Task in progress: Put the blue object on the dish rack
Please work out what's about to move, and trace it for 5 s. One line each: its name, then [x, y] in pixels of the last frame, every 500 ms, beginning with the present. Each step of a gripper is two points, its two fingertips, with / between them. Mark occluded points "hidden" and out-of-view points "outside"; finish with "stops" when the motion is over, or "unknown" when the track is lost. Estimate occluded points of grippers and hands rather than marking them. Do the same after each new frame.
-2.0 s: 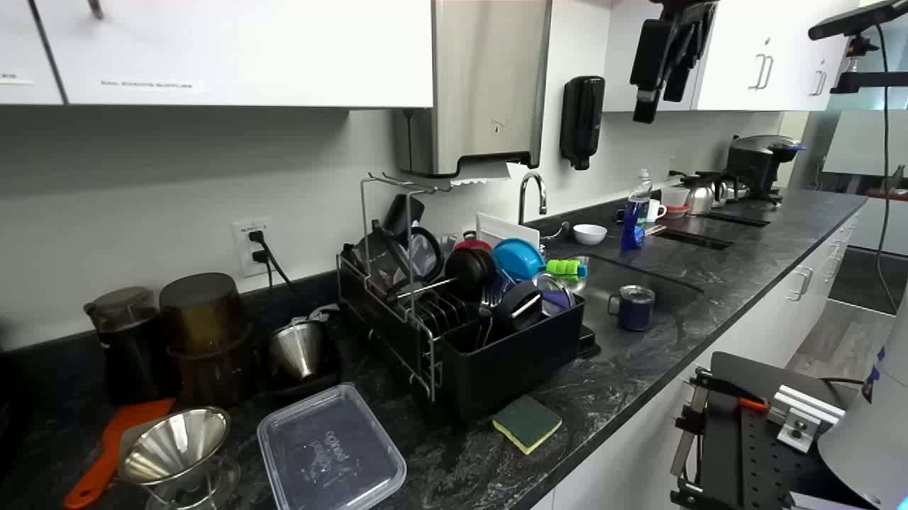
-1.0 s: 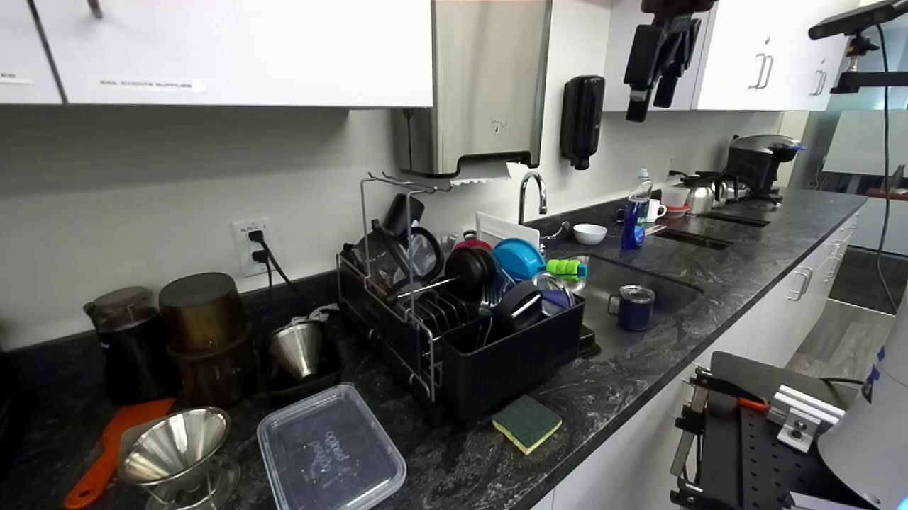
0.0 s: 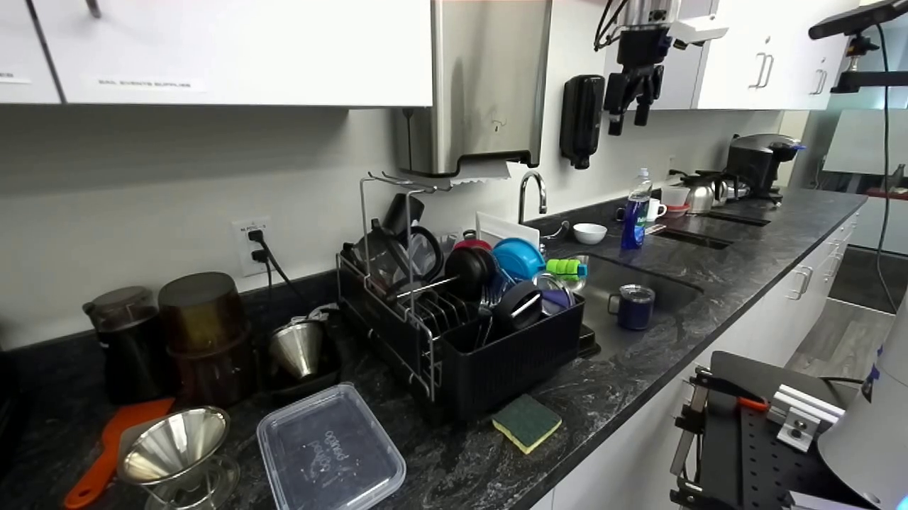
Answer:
gripper: [637, 124]/[615, 134] [651, 141]/[635, 150] [653, 142]/[636, 152] [650, 159]/[638, 169] [651, 184]/[644, 195] [651, 196]/[645, 206] [651, 195]/[644, 205] [643, 206]/[638, 215] [639, 247]/[637, 255] [632, 259]/[636, 267] [629, 259]/[634, 269]

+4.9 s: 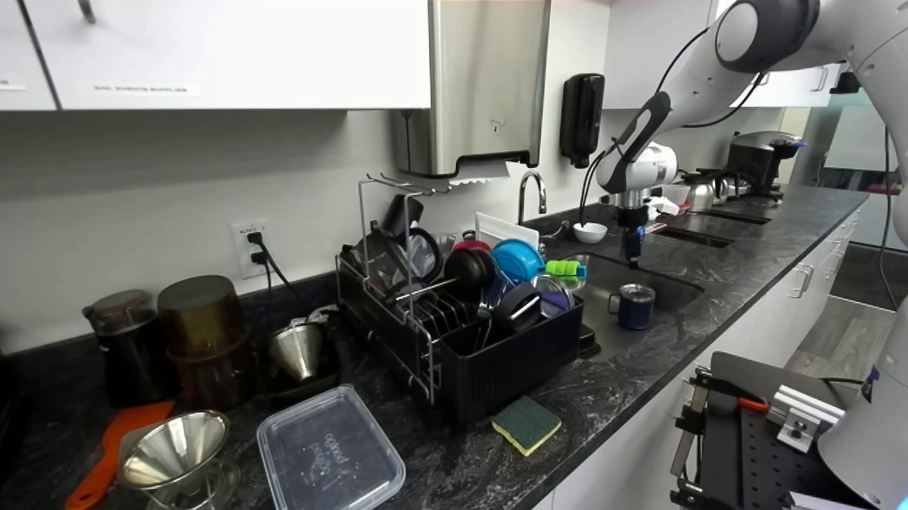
gripper: [629, 259]/[634, 269] [629, 261]/[634, 270] [623, 286]/[631, 296] [618, 284]/[630, 296] [617, 284]/[631, 297] [623, 279]/[638, 294] [607, 271]/[616, 286] [601, 267]/[598, 280] [606, 270]/[594, 280] [617, 275]/[599, 283] [622, 283]/[601, 289]

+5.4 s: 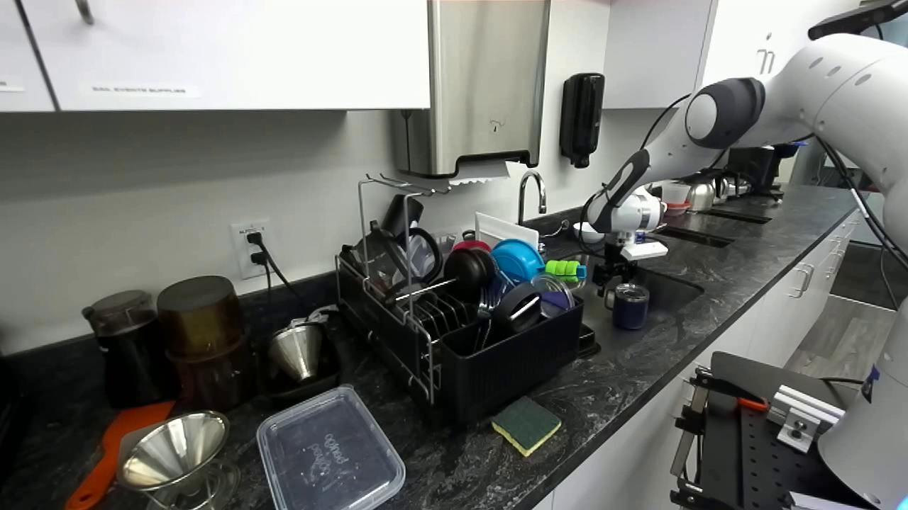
blue mug: [629, 306] [629, 306] [629, 306] [630, 308] [633, 310] [636, 305] [639, 297] [642, 290] [647, 290] [649, 287] [649, 281]
gripper: [623, 291]/[602, 296] [626, 298]/[606, 305] [627, 298]/[608, 306] [627, 302]/[611, 308] [622, 309]/[616, 312] [619, 309]/[616, 310] [617, 294]/[616, 296] [619, 291]/[619, 292] [622, 291]/[623, 292] [624, 286]/[626, 287] [625, 280]/[627, 281]

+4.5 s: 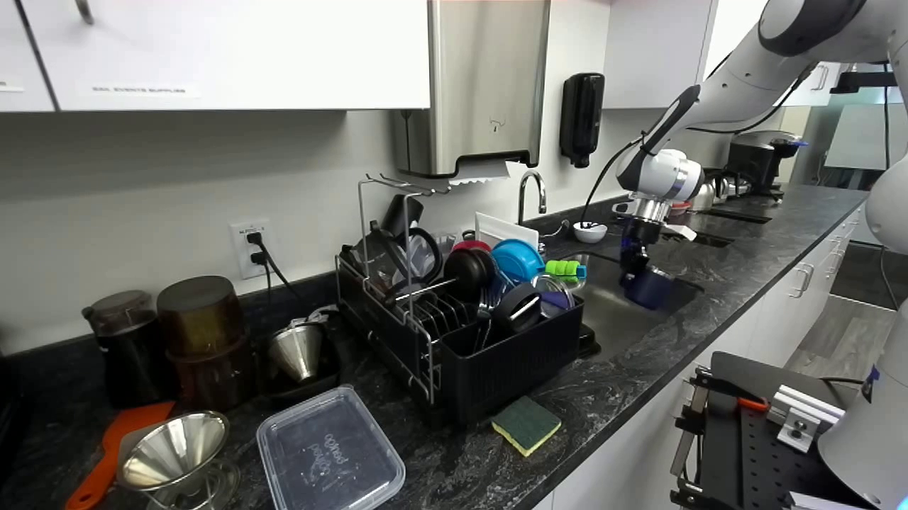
blue mug: [648, 288] [650, 281] [647, 275] [657, 263] [666, 254] [669, 255] [675, 265] [686, 277] [693, 288] [692, 295] [691, 298]
gripper: [624, 286]/[626, 287] [626, 281]/[628, 282] [623, 276]/[625, 278] [635, 269]/[637, 272] [642, 256]/[643, 259] [646, 258]/[647, 260] [651, 268]/[651, 270] [657, 280]/[657, 282] [667, 294]/[668, 297] [663, 301]/[664, 304] [663, 303]/[664, 306]

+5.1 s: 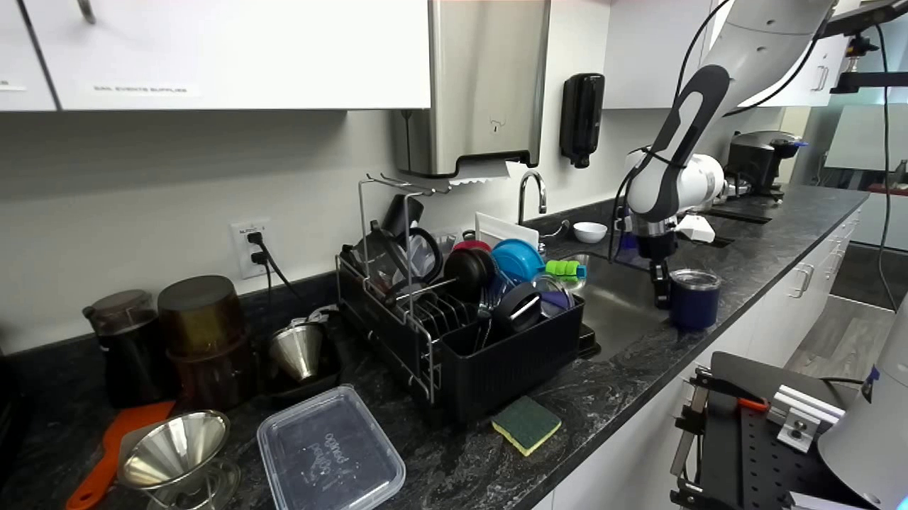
gripper: [662, 305]/[663, 307] [660, 305]/[661, 308] [661, 307]/[662, 309] [660, 305]/[662, 314] [659, 297]/[664, 314] [658, 291]/[662, 308] [658, 289]/[662, 306] stops

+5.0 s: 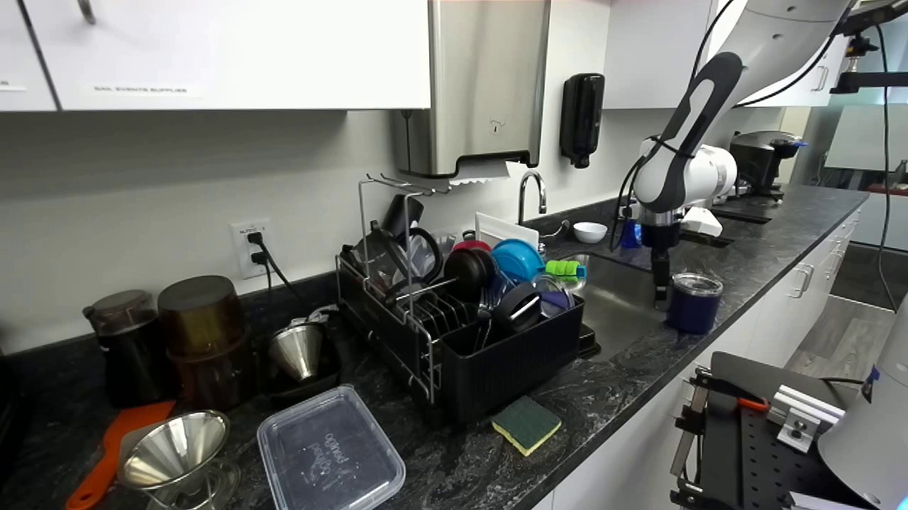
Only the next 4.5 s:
blue mug: [691, 303] [691, 303] [691, 303] [691, 303] [690, 293] [690, 280] [692, 266] [682, 257] [677, 249] [674, 240]
gripper: [657, 282]/[661, 298] [657, 279]/[661, 294] [659, 285]/[662, 295] [661, 292]/[661, 295] [661, 291]/[662, 294] [656, 270]/[657, 273] [662, 253]/[666, 255] [653, 242]/[658, 243] [647, 232]/[653, 231] [648, 220]/[655, 218]

